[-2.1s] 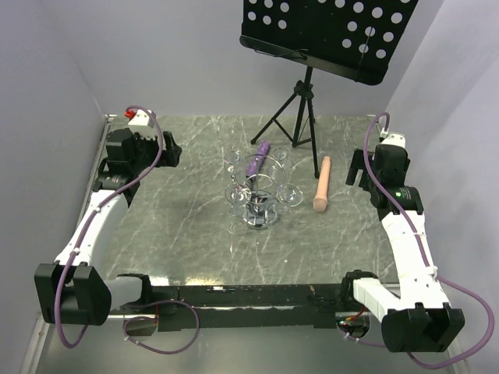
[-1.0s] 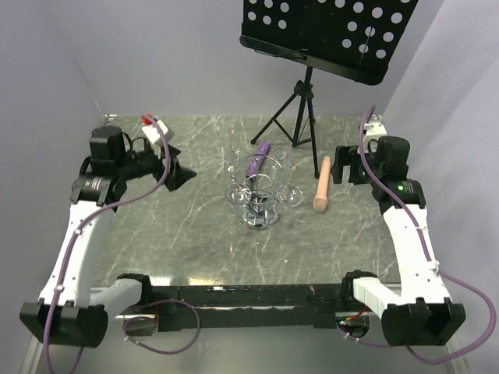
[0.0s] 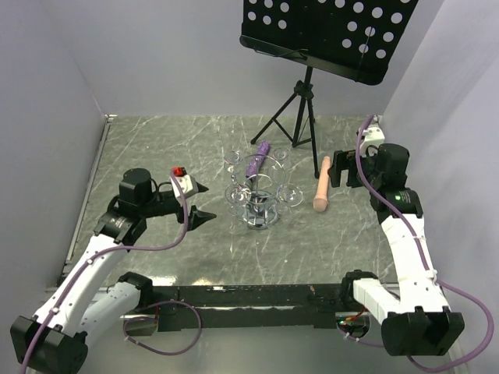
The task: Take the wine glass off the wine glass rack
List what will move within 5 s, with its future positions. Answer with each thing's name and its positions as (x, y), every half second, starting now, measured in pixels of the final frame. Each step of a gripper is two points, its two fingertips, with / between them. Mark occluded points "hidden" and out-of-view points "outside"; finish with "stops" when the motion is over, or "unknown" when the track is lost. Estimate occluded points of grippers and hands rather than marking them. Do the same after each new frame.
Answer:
robot's left gripper: (208, 190)/(216, 214) (215, 192)/(220, 210) (227, 199)/(229, 215) (235, 200)/(236, 214) (238, 199)/(238, 212) (241, 203)/(241, 211) (241, 207)/(241, 208) (240, 205)/(240, 206) (237, 202)/(237, 204) stops
robot's right gripper: (329, 170)/(357, 166) (331, 177)/(358, 173) (338, 188)/(365, 187) (342, 183)/(370, 182) (343, 188)/(371, 187) (343, 190)/(371, 189) (343, 190)/(370, 189) (342, 190)/(370, 189) stops

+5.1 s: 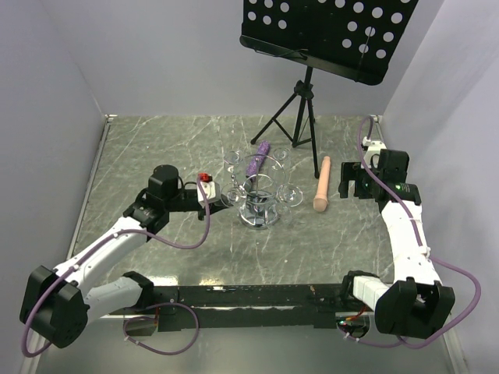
clear wine glass: (234, 208) (232, 209) (228, 209) (216, 198) (201, 174) (189, 131) (190, 166) (192, 181) (193, 188) stops
robot's left gripper: (234, 203)/(234, 204) (232, 203)/(232, 204) (230, 203)/(230, 205) (218, 202)/(218, 203) (197, 170)/(198, 171) (194, 127)/(194, 127) (188, 147)/(188, 146) (190, 165)/(190, 165) (191, 172)/(191, 171) stops
robot's right gripper: (340, 189)/(366, 187) (339, 189)/(366, 188) (339, 186)/(366, 185) (338, 184)/(364, 183) (340, 161)/(368, 152) (296, 142)/(317, 112) (242, 168)/(246, 135) (215, 191)/(208, 165) (207, 198)/(194, 179) (199, 205)/(184, 189) (193, 205)/(177, 193)

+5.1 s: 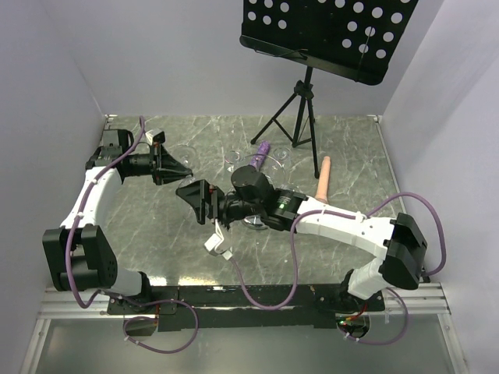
clear wine glass: (193, 189) (193, 185) (195, 165) (227, 125) (307, 125) (354, 146) (366, 150) stops
robot's left gripper: (192, 173)/(192, 172) (192, 173)/(192, 172) (176, 172)/(171, 151) (166, 168)/(161, 149) (165, 167)/(162, 149) (165, 168)/(163, 152) (155, 178)/(162, 164) (143, 186)/(156, 174) stops
robot's right gripper: (193, 205)/(176, 193) (191, 201)/(176, 190) (192, 188)/(179, 175) (208, 131)/(207, 106) (305, 121)/(329, 93) (340, 156)/(366, 146) (354, 146)/(379, 143) (365, 141)/(388, 140) (363, 140)/(386, 138) (363, 140)/(385, 138) (358, 146)/(380, 143)

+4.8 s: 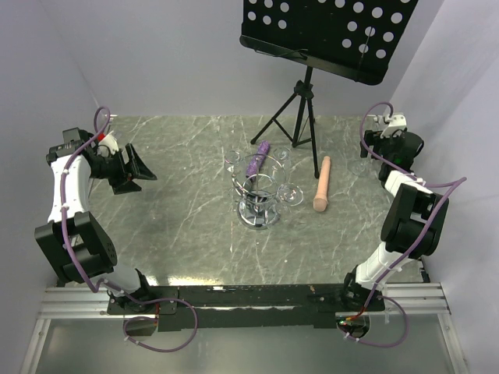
robot's left gripper: (141, 188)/(156, 178) (142, 188)/(156, 177) (145, 187)/(158, 175) (152, 163)/(161, 153) (176, 160)/(185, 169) (197, 161)/(205, 175) (182, 147)/(195, 162) (165, 137)/(182, 153) (157, 126)/(176, 142) stops
robot's right gripper: (362, 141)/(385, 139) (356, 147)/(378, 144) (360, 141)/(386, 136) (364, 138)/(395, 131) (320, 196)/(341, 181) (304, 215)/(318, 197) (291, 226)/(302, 210) (282, 209)/(292, 196) (280, 206)/(289, 195) (279, 206)/(285, 198) (279, 201)/(283, 196)

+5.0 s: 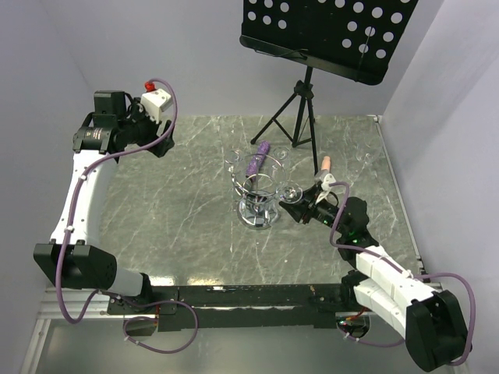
clear wine glass: (287, 205) (287, 204) (290, 208) (294, 213) (297, 214) (310, 194) (317, 197) (314, 201) stops
robot's left gripper: (155, 129)/(174, 144) (155, 132)/(174, 146) (155, 132)/(174, 146) (158, 133)/(176, 147) (162, 136)/(180, 150) (166, 118)/(187, 141) (250, 142)/(254, 179) (282, 179)/(272, 208) (298, 195)/(284, 220) (304, 196)/(290, 220) (313, 193)/(302, 214)
robot's right gripper: (279, 201)/(283, 196) (280, 201)/(282, 199) (284, 204)/(285, 202) (288, 206)/(289, 204) (294, 211)/(295, 209) (307, 191)/(309, 190) (328, 177)/(329, 178) (326, 185)/(327, 186) stops

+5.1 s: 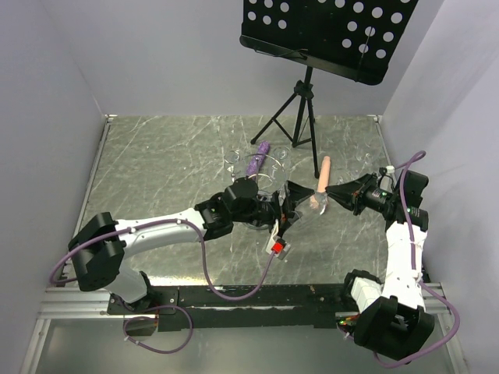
clear wine glass: (313, 203) (312, 204) (311, 206) (310, 209) (304, 214) (303, 216) (299, 224) (296, 233) stops
robot's left gripper: (314, 194)/(303, 215) (314, 197)/(305, 216) (314, 200)/(304, 216) (313, 203)/(303, 219) (306, 211)/(293, 231) (310, 207)/(296, 230) (309, 218)/(293, 239) (309, 226)/(294, 244) (311, 223)/(295, 246) (317, 217)/(301, 241) (319, 210)/(302, 236)
robot's right gripper: (326, 188)/(326, 190) (326, 190)/(326, 192) (325, 192)/(325, 194) (325, 187)/(326, 204) (326, 191)/(331, 215) (332, 191)/(339, 214) (335, 192)/(341, 215) (335, 193)/(342, 216) (336, 192)/(343, 215) stops

